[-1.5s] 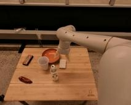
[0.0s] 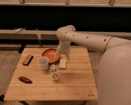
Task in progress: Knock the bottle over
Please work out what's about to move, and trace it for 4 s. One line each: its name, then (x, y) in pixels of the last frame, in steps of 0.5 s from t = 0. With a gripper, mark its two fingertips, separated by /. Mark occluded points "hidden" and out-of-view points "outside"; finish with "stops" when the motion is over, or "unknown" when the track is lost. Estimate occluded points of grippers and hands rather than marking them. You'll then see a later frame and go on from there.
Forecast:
small clear plastic bottle: (54, 73) (54, 73) (54, 73) (54, 73) (54, 73) (56, 73) (63, 71) (70, 70) (71, 70)
robot's right gripper: (68, 62)/(54, 59) (68, 62)/(54, 59) (68, 62)/(53, 60) (65, 68)/(49, 66) (63, 71)/(47, 69) (66, 71)/(51, 69) (72, 72)/(57, 68) stops

